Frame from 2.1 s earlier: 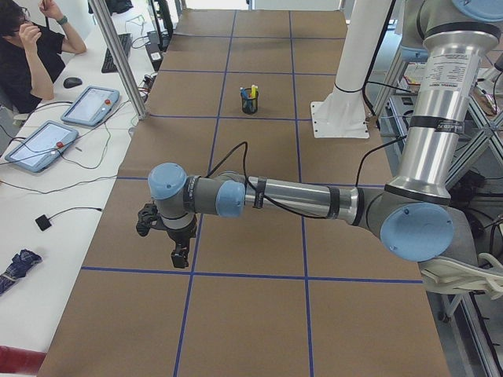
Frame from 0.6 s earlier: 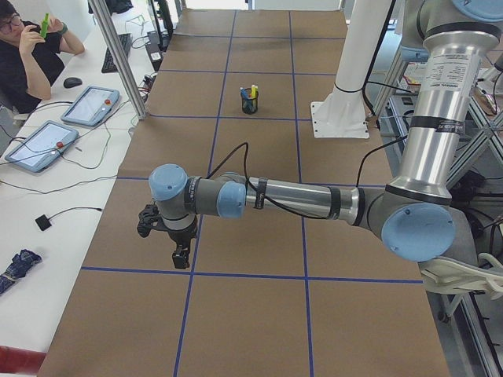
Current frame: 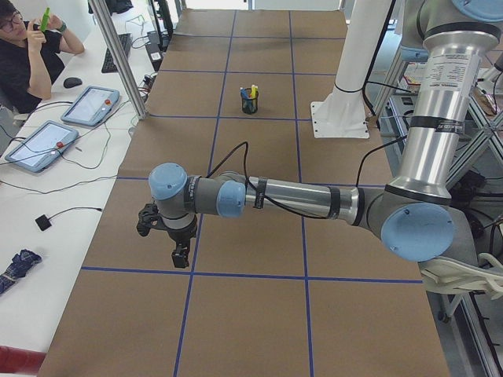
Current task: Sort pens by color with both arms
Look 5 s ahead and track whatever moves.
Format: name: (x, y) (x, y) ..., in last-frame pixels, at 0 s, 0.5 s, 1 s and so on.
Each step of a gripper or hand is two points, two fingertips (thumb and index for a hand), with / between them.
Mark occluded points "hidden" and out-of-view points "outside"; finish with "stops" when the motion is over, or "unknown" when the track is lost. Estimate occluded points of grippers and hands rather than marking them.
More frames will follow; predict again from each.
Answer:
green-handled reacher tool: (43, 22) (49, 25) (55, 28) (57, 31) (56, 34) (54, 36) (56, 39) (58, 41) (61, 43) (65, 44) (67, 46)
hand on the left: (37, 28)/(33, 20) (40, 27)/(40, 20) (43, 26)/(47, 20) (46, 26)/(51, 21) (47, 29)/(52, 24) (48, 31)/(54, 27) (51, 33)/(57, 30) (55, 35)/(60, 33) (58, 38)/(63, 36) (62, 41)/(67, 40) (65, 43)/(70, 44)
hand on the right: (42, 23)/(42, 17) (41, 23)/(39, 18) (40, 23)/(36, 19) (38, 24)/(34, 20) (37, 25)/(32, 21) (35, 26)/(30, 22) (34, 28)/(28, 24) (33, 31)/(27, 26) (31, 35)/(25, 28) (33, 35)/(28, 28) (34, 35)/(31, 28)
robot's left gripper: (186, 264)/(193, 238) (185, 262)/(193, 236) (185, 261)/(192, 235) (180, 244)/(189, 219) (179, 222)/(190, 199) (180, 197)/(190, 177) (185, 188)/(195, 169) (188, 182)/(197, 164) (188, 175)/(197, 157) (191, 167)/(200, 150) (192, 168)/(200, 150)
robot's right gripper: (246, 4)/outside (245, 3)/outside (244, 5)/outside (237, 8)/(242, 4) (225, 14)/(230, 10) (222, 30)/(228, 26) (219, 43)/(226, 39) (215, 64)/(222, 59) (221, 81)/(227, 74) (225, 88)/(230, 79) (229, 90)/(234, 82)

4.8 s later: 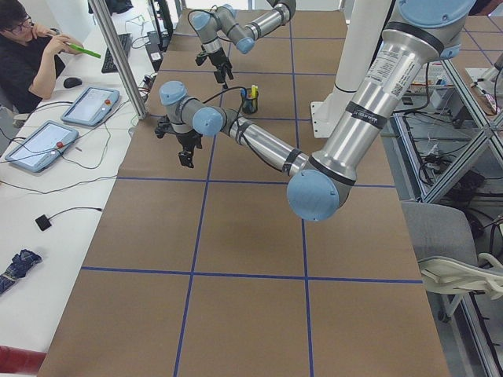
blue marker: (247, 99) (247, 99) (247, 99) (247, 99) (247, 99) (247, 99) (247, 99) (247, 99) (246, 98) (238, 87) (227, 74)
hand on the left: (64, 42)/(70, 43) (65, 44)/(70, 46) (66, 45)/(71, 49) (65, 45)/(71, 49) (66, 47)/(73, 50) (66, 50)/(76, 50) (66, 52)/(78, 50) stops
hand on the right: (35, 35)/(31, 27) (34, 35)/(30, 29) (34, 36)/(30, 30) (33, 36)/(29, 30) (34, 36)/(33, 35) (35, 37)/(37, 40) (36, 37)/(40, 43) (37, 37)/(42, 43) stops
robot's right gripper: (228, 90)/(233, 81) (233, 91)/(238, 83) (241, 92)/(244, 85) (243, 92)/(246, 86) (243, 93)/(246, 87) (243, 93)/(245, 88) (243, 93)/(245, 88) (242, 94)/(243, 90) (242, 93)/(243, 90) (240, 90)/(241, 88) (235, 72)/(235, 71)

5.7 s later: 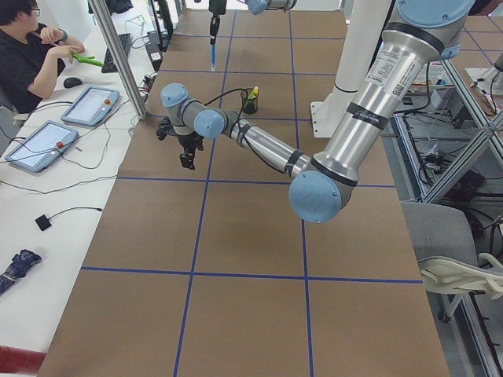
blue marker: (213, 55) (203, 61) (192, 67) (182, 73) (183, 80) (184, 86) (190, 94) (196, 101) stops
hand on the right: (44, 37)/(46, 44) (48, 37)/(51, 43) (51, 38)/(55, 43) (55, 38)/(59, 42) (59, 40)/(63, 44) (63, 41)/(68, 45) (65, 42)/(71, 46) (67, 43)/(73, 48) (72, 44)/(81, 48) (78, 44)/(89, 48) (84, 45)/(97, 49)
robot's left gripper: (193, 169)/(201, 151) (192, 168)/(201, 150) (192, 170)/(200, 152) (192, 172)/(200, 154) (191, 177)/(199, 159) (190, 179)/(198, 162) (190, 182)/(199, 165) (191, 182)/(199, 165) (190, 179)/(198, 162) (188, 152)/(196, 136) (199, 129)/(209, 114)
robot's right gripper: (213, 45)/(214, 45) (191, 47)/(192, 46) (186, 54)/(187, 52) (185, 68)/(186, 66) (189, 78)/(190, 76) (190, 83)/(190, 81) (190, 84)/(190, 82) (191, 87)/(192, 81) (191, 88)/(193, 78) (184, 73)/(186, 65) (182, 45)/(186, 40)

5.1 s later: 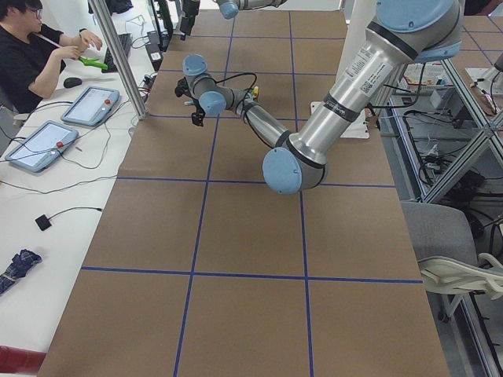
hand on the right: (85, 45)/(99, 49) (73, 42)/(82, 48) (64, 41)/(71, 47) (63, 41)/(69, 47) (61, 41)/(68, 47) (59, 40)/(65, 47) (56, 40)/(63, 47) stops
robot's left gripper: (202, 126)/(212, 111) (216, 110)/(228, 96) (224, 95)/(236, 81) (233, 88)/(245, 75) (243, 92)/(255, 80) (245, 97)/(255, 85) (244, 99)/(252, 90) (247, 99)/(254, 91) (249, 98)/(256, 91) stops
robot's right gripper: (183, 41)/(188, 36) (189, 39)/(195, 35) (193, 39)/(200, 35) (200, 42)/(206, 38) stops

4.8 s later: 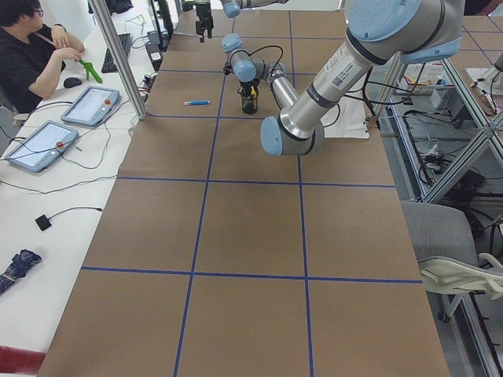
white marker with red cap: (252, 99) (252, 99) (252, 98) (252, 97) (251, 96) (247, 91) (243, 86) (226, 84) (209, 86) (201, 88) (198, 93)
robot's left gripper: (252, 100)/(257, 93) (253, 100)/(257, 96) (254, 98)/(256, 96) (257, 96)/(259, 93) (255, 97)/(257, 95) (253, 94)/(255, 91) (248, 88)/(250, 86) (232, 86)/(234, 83) (212, 89)/(214, 87) (210, 92)/(211, 90) (206, 98)/(207, 96)

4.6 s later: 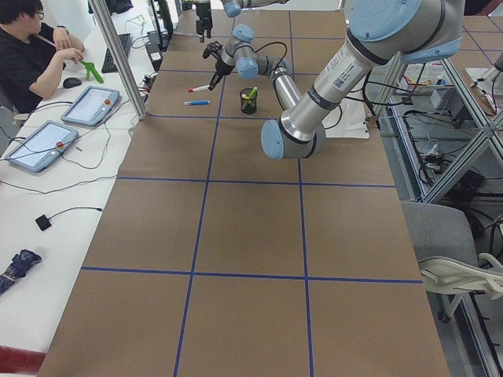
white marker with red cap: (200, 89) (197, 94) (194, 99) (191, 103) (192, 106) (193, 108) stops
robot's left gripper: (209, 92)/(211, 90) (206, 99)/(207, 97) (204, 102)/(205, 100) (202, 105)/(203, 103) (200, 107)/(201, 105) (200, 107)/(201, 104) (200, 108)/(201, 101) (195, 103)/(198, 90) (183, 110)/(186, 95) (170, 117)/(175, 102) (154, 122)/(161, 106)
robot's right gripper: (203, 43)/(209, 39) (203, 43)/(209, 39) (202, 43)/(209, 39) (202, 43)/(208, 39) (202, 43)/(208, 39) (202, 43)/(208, 39) (202, 43)/(208, 39) (202, 42)/(208, 39) (204, 45)/(209, 41) (210, 50)/(214, 47) (224, 59)/(227, 54)

